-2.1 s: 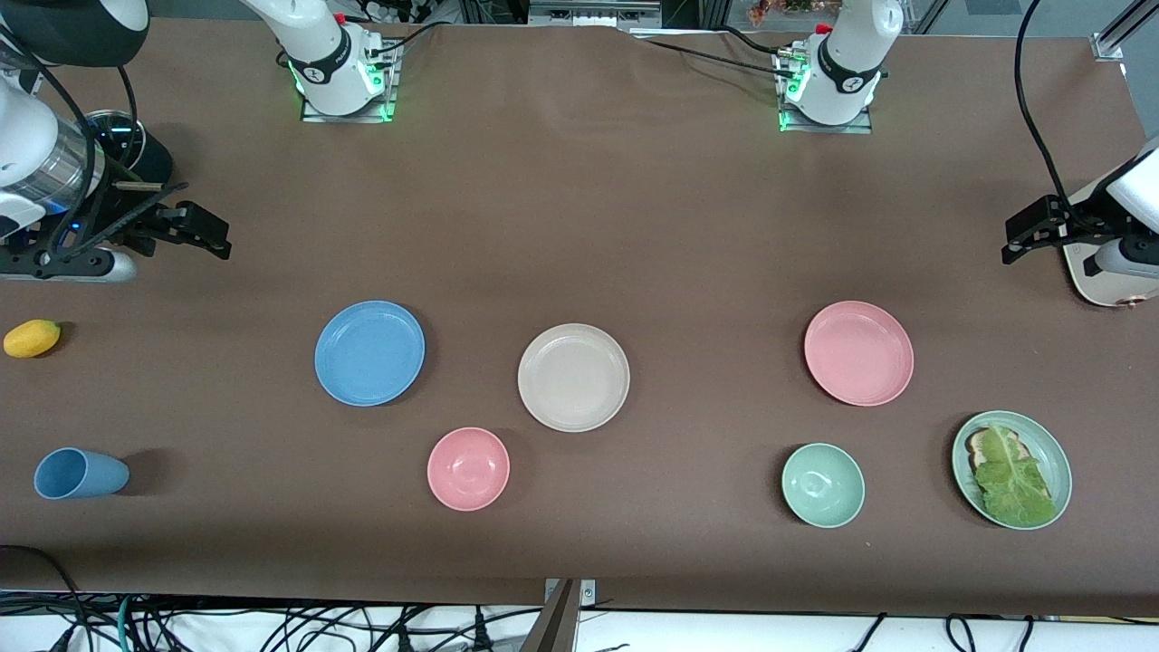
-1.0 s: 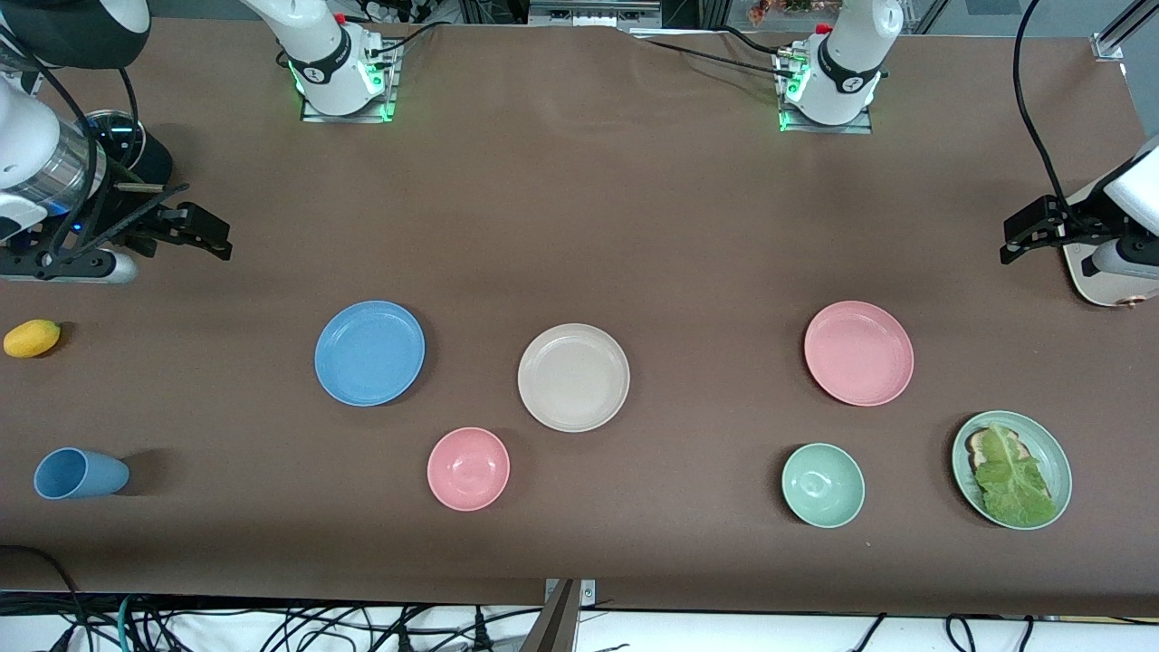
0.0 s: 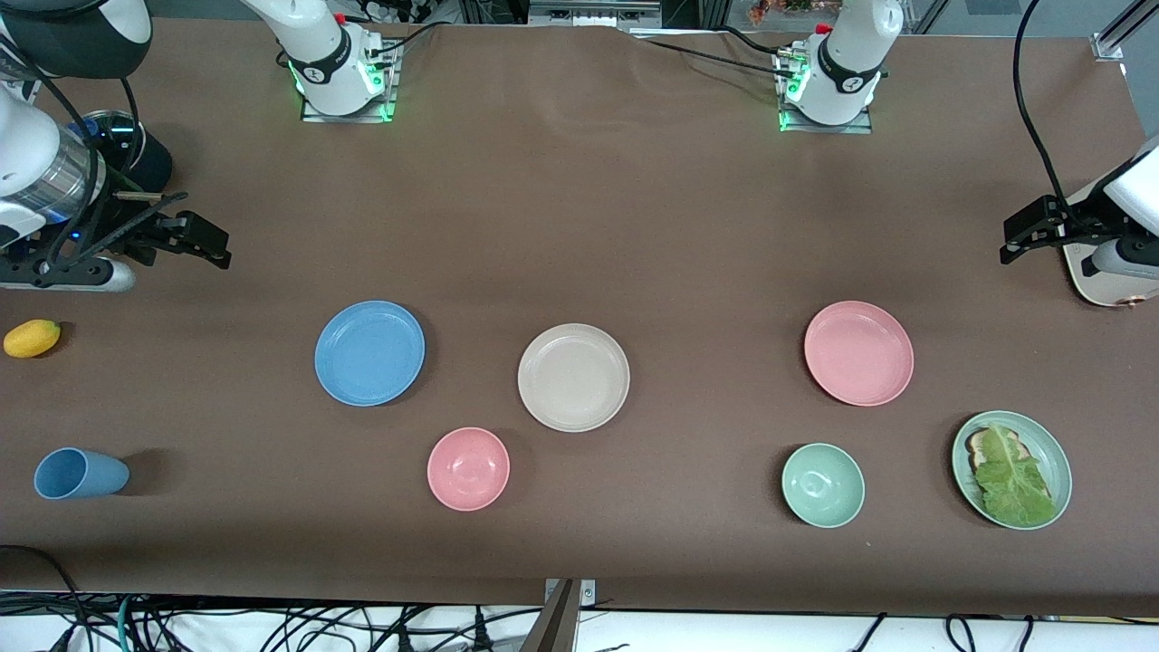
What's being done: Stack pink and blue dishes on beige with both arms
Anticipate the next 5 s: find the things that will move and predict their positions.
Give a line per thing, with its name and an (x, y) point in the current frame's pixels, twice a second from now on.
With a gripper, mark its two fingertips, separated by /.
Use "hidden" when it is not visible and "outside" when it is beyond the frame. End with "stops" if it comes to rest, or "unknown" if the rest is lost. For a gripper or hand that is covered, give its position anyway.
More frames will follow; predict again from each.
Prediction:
pink plate: (858, 353) (858, 353) (858, 353) (858, 353) (858, 353) (858, 353) (858, 353) (854, 351) (812, 349) (716, 365) (608, 391)
robot's left gripper: (1005, 257)/(1080, 269) (1005, 257)/(1080, 269) (1004, 257)/(1079, 269) (992, 269)/(1064, 281) (940, 318)/(996, 326) (900, 349)/(949, 355) (887, 339)/(931, 344) (896, 342)/(908, 343) (886, 338)/(888, 338) (754, 337)/(757, 336) (646, 367)/(649, 366)
robot's right gripper: (156, 260)/(224, 263) (157, 261)/(225, 264) (157, 261)/(225, 264) (156, 262)/(224, 264) (156, 262)/(224, 265) (157, 267)/(225, 269) (191, 289)/(253, 291) (213, 307)/(272, 308) (249, 351)/(302, 348) (289, 376)/(337, 373) (309, 369)/(346, 367)

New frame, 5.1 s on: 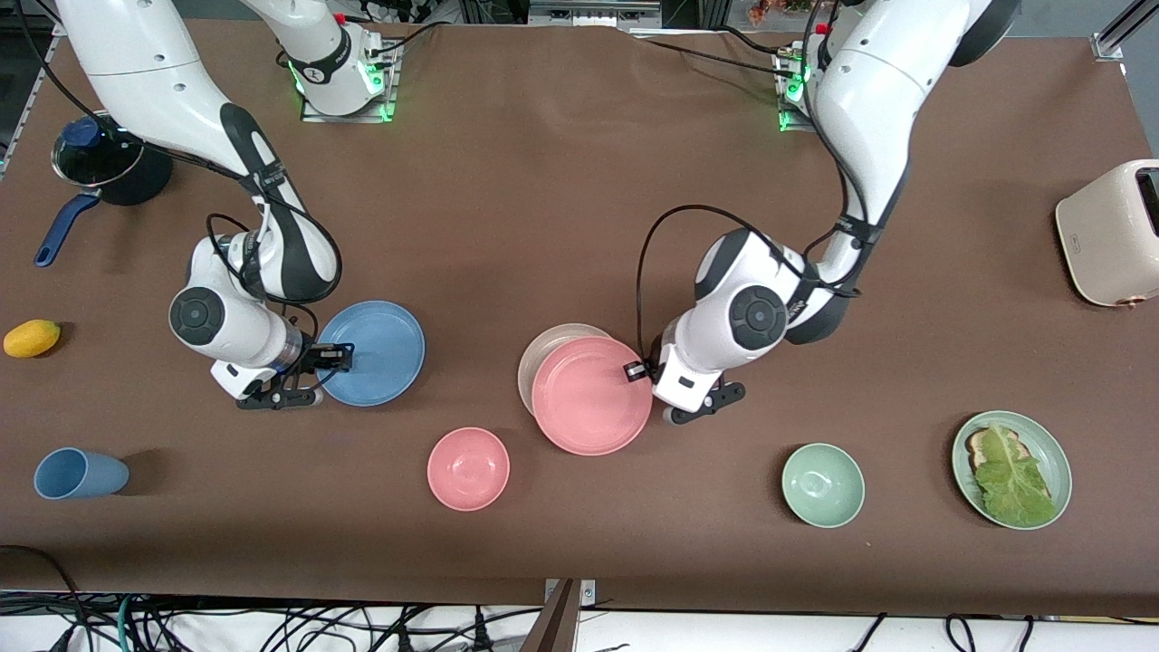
pink plate: (592, 395) (584, 388) (577, 380) (574, 377) (574, 377) (574, 377) hidden hidden hidden hidden hidden
blue plate: (369, 353) (376, 362) (378, 370) (422, 373) (494, 373) (562, 374) (578, 379) stops
robot's left gripper: (639, 369)/(642, 368) (638, 379)/(662, 370) (685, 382)/(731, 360) (787, 384)/(838, 369) (889, 380)/(942, 374) (960, 348)/(1023, 348) (969, 269)/(1040, 269) (971, 257)/(1040, 256) (975, 257)/(1042, 255) (981, 259)/(1048, 257) (983, 259)/(1051, 257)
robot's right gripper: (312, 369)/(345, 367) (328, 369)/(334, 368) (323, 372)/(326, 372) (330, 375)/(332, 375) (430, 358)/(433, 358) (510, 357)/(512, 358) (527, 361)/(530, 362) (513, 362)/(531, 367) (459, 364)/(506, 375) (340, 356)/(398, 365) (222, 277)/(288, 281)

